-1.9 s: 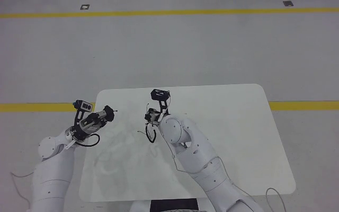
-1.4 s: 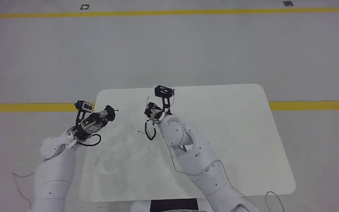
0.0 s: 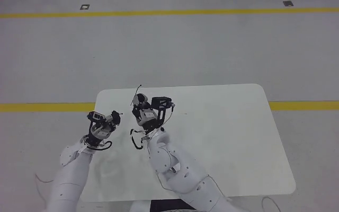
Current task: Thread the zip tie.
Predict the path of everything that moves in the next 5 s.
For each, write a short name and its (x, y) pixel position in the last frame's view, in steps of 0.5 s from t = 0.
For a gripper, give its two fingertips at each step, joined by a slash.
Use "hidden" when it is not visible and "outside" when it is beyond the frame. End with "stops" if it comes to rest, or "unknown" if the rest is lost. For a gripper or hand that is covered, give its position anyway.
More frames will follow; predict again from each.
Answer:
black zip tie: (135, 95) (133, 98) (131, 99) (128, 100) (126, 101) (125, 103) (127, 101) (126, 102) (125, 103) (124, 104) (124, 106)
robot's right gripper: (135, 95)/(135, 95) (134, 98)/(134, 98) (127, 100)/(128, 100) (126, 100)/(126, 100) (126, 101)/(126, 101) (125, 103)/(126, 103) (127, 102)/(127, 102) (126, 102)/(126, 102) (126, 103)/(126, 103) (125, 105)/(125, 104) (124, 106)/(124, 106)

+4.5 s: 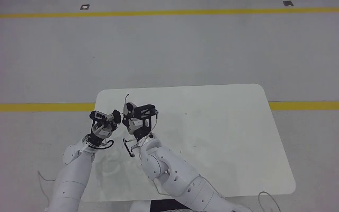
black zip tie: (124, 104) (124, 106) (124, 108) (124, 109) (124, 109) (120, 105) (116, 103) (117, 103) (114, 101) stops
black zip tie: (116, 114) (116, 114) (116, 114) (116, 114) (116, 113) (112, 111) (110, 110) stops
robot's right gripper: (125, 105)/(125, 104) (124, 106)/(124, 106) (123, 108)/(124, 108) (124, 108)/(125, 108) (118, 115)/(143, 109) (122, 115)/(145, 112) (123, 111)/(128, 119) (131, 106)/(124, 122) (135, 104)/(122, 122) (131, 100)/(118, 118) (124, 103)/(117, 114)

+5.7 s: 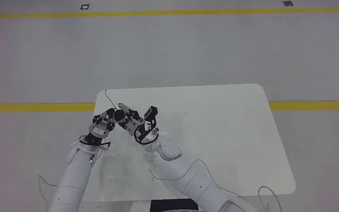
black zip tie: (111, 101) (114, 101) (113, 102) (112, 102) (112, 101) (117, 108) (122, 114) (125, 115) (127, 114) (126, 115) (128, 120)
robot's right gripper: (121, 102)/(114, 112) (118, 108)/(117, 108) (124, 109)/(124, 109) (123, 104)/(117, 114) (119, 107)/(118, 108) (121, 110)/(121, 110) (125, 113)/(125, 113) (128, 114)/(128, 115) (135, 113)/(135, 114) (144, 100)/(131, 118) (172, 93)/(157, 108)

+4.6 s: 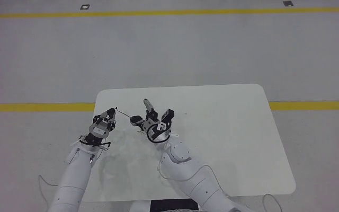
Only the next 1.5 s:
black zip tie: (126, 115) (129, 122) (130, 128) (130, 132)
black zip tie: (110, 111) (115, 115) (119, 119) (119, 121)
robot's left gripper: (114, 109)/(114, 109) (116, 115)/(116, 114) (116, 118)/(116, 118) (116, 119)/(115, 119)
robot's right gripper: (147, 99)/(133, 118) (178, 91)/(161, 105) (193, 86)/(172, 97) (192, 86)/(171, 98)

